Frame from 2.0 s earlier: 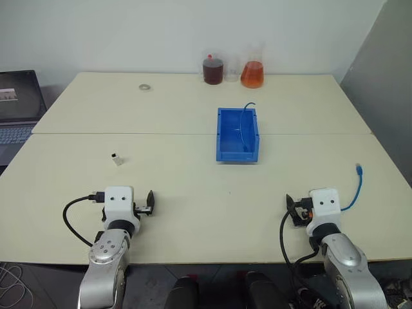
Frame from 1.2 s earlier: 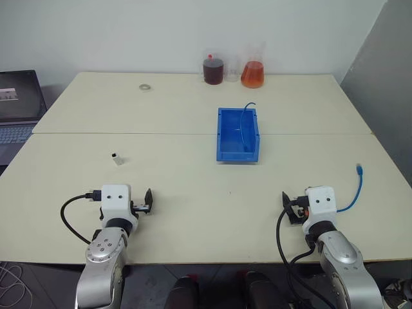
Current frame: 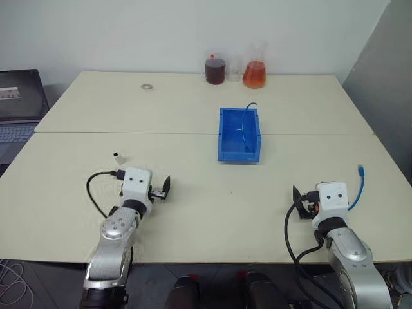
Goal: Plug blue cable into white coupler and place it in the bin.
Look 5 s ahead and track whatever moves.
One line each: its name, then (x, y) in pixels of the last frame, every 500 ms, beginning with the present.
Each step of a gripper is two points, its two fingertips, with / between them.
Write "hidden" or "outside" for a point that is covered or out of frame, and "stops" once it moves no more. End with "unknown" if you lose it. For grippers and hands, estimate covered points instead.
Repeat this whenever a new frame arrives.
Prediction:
blue ethernet cable: (354, 200) (353, 198) (352, 198) (353, 199) (354, 200) (326, 203) (232, 185) (217, 195) (219, 196) (218, 197) (215, 198)
left gripper: (132, 171)/(169, 175) (208, 149)/(224, 172) (247, 149)/(256, 178) (245, 154)/(254, 184) (243, 159)/(252, 189) (209, 178)/(221, 207) (150, 212)/(178, 226) (139, 212)/(171, 219) (144, 199)/(170, 213) (168, 177)/(175, 202) (181, 178)/(181, 202)
right gripper: (294, 185)/(333, 185) (304, 185)/(344, 186) (344, 174)/(382, 174) (347, 183)/(370, 179) (349, 191)/(357, 184) (305, 192)/(308, 187) (212, 176)/(213, 171) (196, 192)/(198, 182) (213, 196)/(221, 173) (239, 211)/(250, 187) (242, 200)/(256, 176)

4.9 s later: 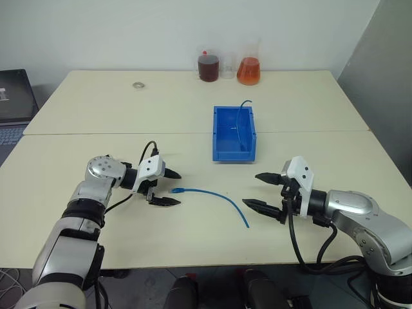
blue ethernet cable: (215, 198) (215, 198) (216, 197) (234, 179) (259, 148) (275, 142) stops
left gripper: (182, 178)/(181, 203) (180, 181)/(179, 201) (178, 189)/(178, 197) (192, 184)/(193, 188) (210, 171)/(212, 174) (221, 169)/(223, 171) (222, 170)/(224, 172) (222, 170)/(224, 173) (221, 169)/(223, 172) (220, 170)/(222, 173) (212, 176)/(214, 182)
right gripper: (242, 200)/(255, 176) (244, 198)/(258, 175) (244, 199)/(258, 176) (239, 191)/(253, 173) (230, 176)/(243, 163) (220, 164)/(228, 153) (221, 168)/(225, 160) (223, 170)/(225, 165) (221, 168)/(224, 164) stops

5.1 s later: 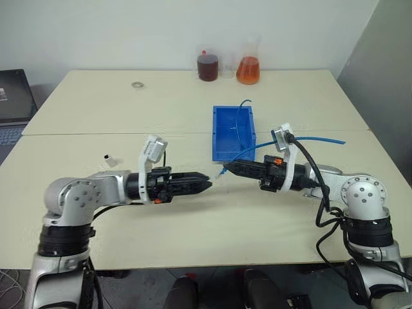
blue ethernet cable: (276, 144) (274, 139) (268, 138) (272, 140) (277, 141) stops
small white coupler: (109, 161) (113, 158) (117, 156) (112, 158) (109, 158) (110, 158) (117, 158) (123, 156) (122, 158) (120, 160) (126, 173)
left gripper: (210, 178)/(212, 184) (151, 189)/(170, 205) (94, 185)/(134, 189) (97, 170)/(127, 182) (105, 154)/(123, 175) (99, 156)/(120, 173) (100, 157)/(125, 171) (109, 153)/(139, 162) (114, 153)/(138, 160) (115, 157)/(131, 161) (122, 171)/(135, 173)

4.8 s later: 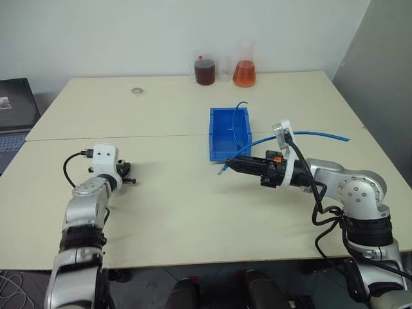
small white coupler: (120, 165) (134, 185) (142, 191) (137, 193) (130, 196) (130, 195) (134, 193) (136, 192) (140, 191) (155, 193) (171, 194)
left gripper: (117, 163)/(130, 165) (129, 182)/(143, 184) (135, 189)/(152, 191) (126, 187)/(155, 194) (109, 196)/(137, 210) (104, 197)/(120, 218) (118, 189)/(126, 213) (132, 183)/(140, 206) (139, 182)/(147, 203) (155, 186)/(161, 202) (170, 191)/(176, 200)

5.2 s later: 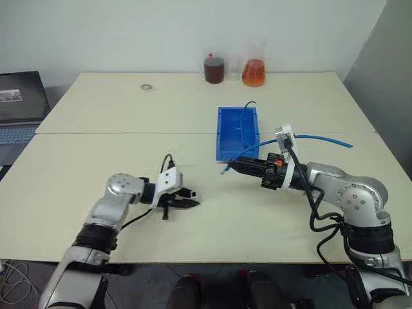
blue ethernet cable: (282, 142) (285, 144) (264, 166) (260, 163) (258, 163) (253, 166) (251, 168) (248, 169) (245, 169) (240, 172) (241, 167)
small white coupler: (195, 196) (213, 196) (218, 196) (216, 198) (211, 199) (210, 199) (210, 199) (210, 199) (209, 200) stops
left gripper: (194, 192)/(200, 203) (213, 192)/(218, 203) (218, 192)/(222, 202) (215, 194)/(218, 205) (211, 194)/(214, 205) (210, 194)/(213, 205) (210, 194)/(213, 205) (210, 194)/(212, 205) (209, 195)/(212, 206) (207, 196)/(210, 207) (200, 194)/(200, 214)
right gripper: (227, 164)/(229, 162) (231, 165)/(233, 164) (218, 189)/(220, 185) (216, 185)/(217, 180) (215, 187)/(216, 182) (211, 189)/(213, 185) (210, 190)/(211, 186) (208, 191)/(209, 187) (206, 192)/(207, 188) stops

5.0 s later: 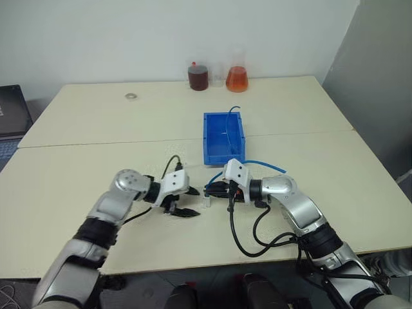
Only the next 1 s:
blue ethernet cable: (241, 167) (274, 122) (277, 94)
small white coupler: (207, 201) (220, 163) (235, 133)
left gripper: (200, 194)/(200, 214) (184, 180)/(201, 201) (175, 171)/(198, 185)
right gripper: (204, 191)/(205, 187) (221, 151)/(223, 148) (238, 120)/(239, 117)

